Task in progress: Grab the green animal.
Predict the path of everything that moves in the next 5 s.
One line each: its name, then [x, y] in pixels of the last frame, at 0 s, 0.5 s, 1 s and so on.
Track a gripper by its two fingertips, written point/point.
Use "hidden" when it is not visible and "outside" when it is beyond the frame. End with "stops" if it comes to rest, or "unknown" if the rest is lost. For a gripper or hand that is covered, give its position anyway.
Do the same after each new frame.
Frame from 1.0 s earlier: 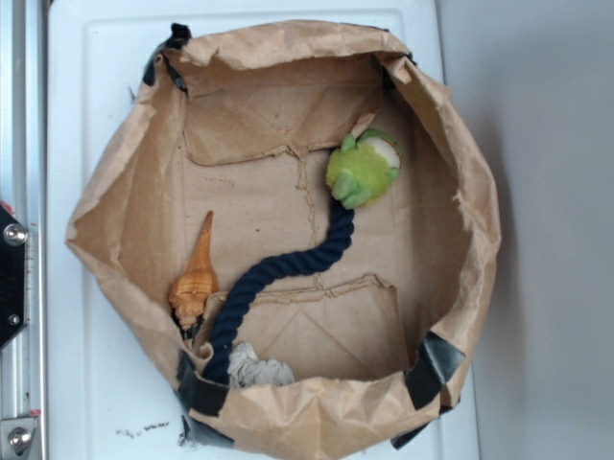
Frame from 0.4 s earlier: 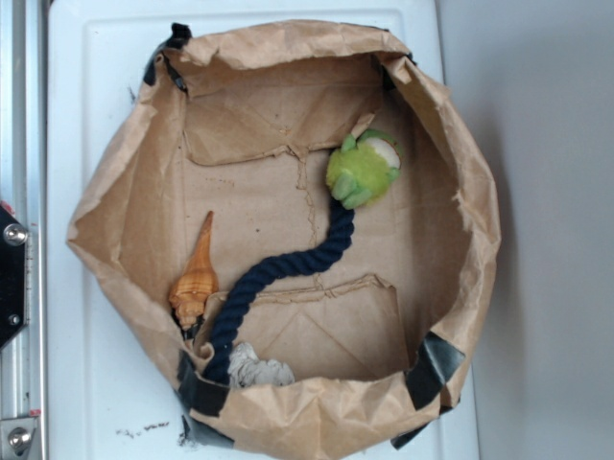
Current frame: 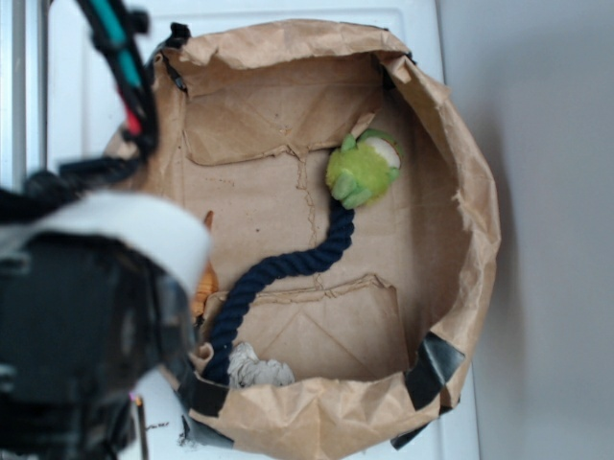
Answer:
green plush animal: [363, 169] [363, 169] [363, 169] [363, 169] [363, 169] [363, 169] [363, 169] [363, 169] [363, 169] hidden [366, 185]
black robot gripper: [120, 307]/[43, 335] [232, 247]/[151, 276] [266, 232]/[185, 261] [296, 226]/[215, 255] [323, 227]/[242, 254] [350, 230]/[268, 254] [359, 208]/[278, 231] [363, 181]/[284, 203] [368, 155]/[290, 174] [385, 157]/[311, 175] [403, 174]/[334, 190]

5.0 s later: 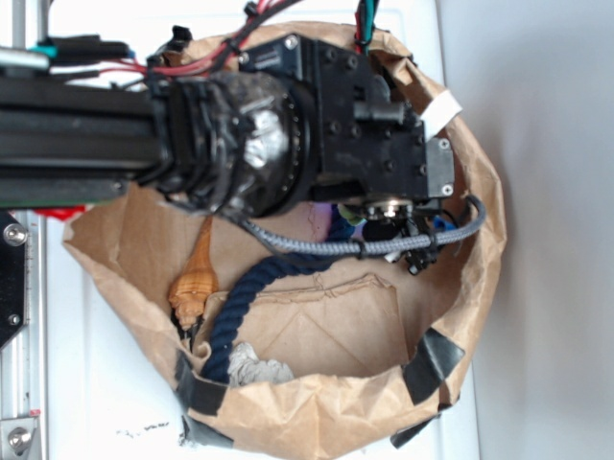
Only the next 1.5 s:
green plush animal: [366, 185] [361, 191] [335, 224] [288, 238]
black robot gripper: [403, 174]/[334, 190] [386, 182]/[336, 196] [360, 213]/[307, 227] [316, 224]/[258, 240]

